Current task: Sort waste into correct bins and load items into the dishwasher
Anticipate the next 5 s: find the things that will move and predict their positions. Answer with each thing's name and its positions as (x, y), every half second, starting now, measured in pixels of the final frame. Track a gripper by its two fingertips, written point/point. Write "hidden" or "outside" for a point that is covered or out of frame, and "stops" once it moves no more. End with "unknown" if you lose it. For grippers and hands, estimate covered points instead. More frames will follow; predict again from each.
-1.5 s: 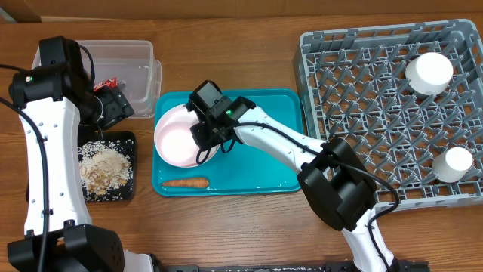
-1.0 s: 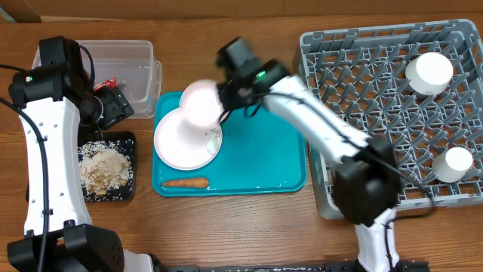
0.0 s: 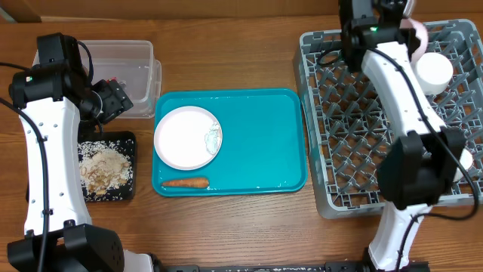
pink bowl: (411, 39) (393, 51) (375, 63) (360, 73) stops
crumpled white tissue: (213, 139) (213, 139) (213, 139) (213, 139) (213, 139) (213, 139) (213, 139) (213, 139) (210, 143) (175, 113) (140, 83)
robot's left gripper: (96, 128)/(126, 106) (96, 128)/(126, 106) (96, 128)/(127, 106) (96, 129)/(127, 106) (127, 121)/(164, 105) (194, 130)/(227, 131) (196, 138)/(223, 139) (194, 138)/(216, 137) (205, 139)/(209, 139) (195, 114)/(195, 114) (125, 67)/(128, 66)
robot's right gripper: (416, 48)/(416, 48) (407, 62)/(407, 62) (380, 79)/(380, 79) (338, 99)/(353, 99) (304, 94)/(321, 95) (364, 87)/(383, 93) stops

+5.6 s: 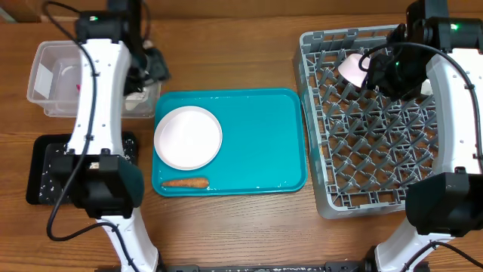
pale pink plate: (188, 138) (188, 138) (189, 138) (211, 131) (239, 122) hidden hidden hidden (325, 82) stops
robot's left gripper: (142, 93)/(166, 84) (128, 103)/(155, 93) (91, 107)/(121, 91) (90, 108)/(121, 90) (90, 107)/(121, 90) (90, 106)/(121, 88) (90, 106)/(121, 88) (87, 107)/(124, 86) (108, 117)/(148, 95) (174, 159)/(205, 135) (188, 187)/(213, 161)
robot's right gripper: (361, 87)/(381, 92) (259, 78)/(283, 72) (212, 130)/(233, 123) (237, 137)/(238, 137) (303, 82)/(303, 82) (399, 56)/(399, 56) (375, 82)/(376, 82) (321, 101)/(340, 103) (359, 64)/(400, 76) (386, 78)/(425, 97) (385, 82)/(424, 100)

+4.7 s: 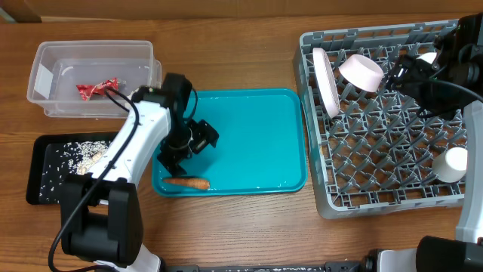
orange carrot: (186, 183) (186, 183) (185, 179) (179, 160) (155, 159) (118, 170) (82, 182) (73, 183) stops
robot's left gripper: (186, 171)/(213, 146) (188, 189)/(214, 164) (194, 185)/(206, 171) (195, 170)/(199, 165) (123, 140)/(127, 134) (76, 177)/(80, 172) (74, 187)/(82, 174) (73, 154)/(91, 132) (138, 169)/(176, 158) (133, 168)/(173, 162) (128, 172)/(169, 165)
robot's right gripper: (385, 81)/(424, 100) (385, 82)/(424, 100) (385, 82)/(424, 100) (385, 82)/(424, 100) (385, 82)/(424, 100) (385, 83)/(424, 101) (385, 84)/(424, 103) (373, 60)/(411, 72) (346, 94)/(383, 101) (358, 119)/(399, 122) (362, 171)/(404, 177)

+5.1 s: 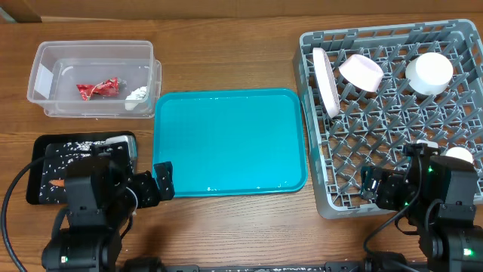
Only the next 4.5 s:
robot's left gripper: (128, 172)/(169, 164) (128, 172)/(169, 165) (129, 172)/(170, 165) (129, 172)/(170, 165) (129, 172)/(170, 165) (130, 168)/(170, 164) (123, 159)/(164, 156) (130, 160)/(170, 159) stops
robot's right gripper: (362, 171)/(405, 177) (370, 170)/(416, 173) (355, 150)/(399, 145) (346, 154)/(386, 150) stops

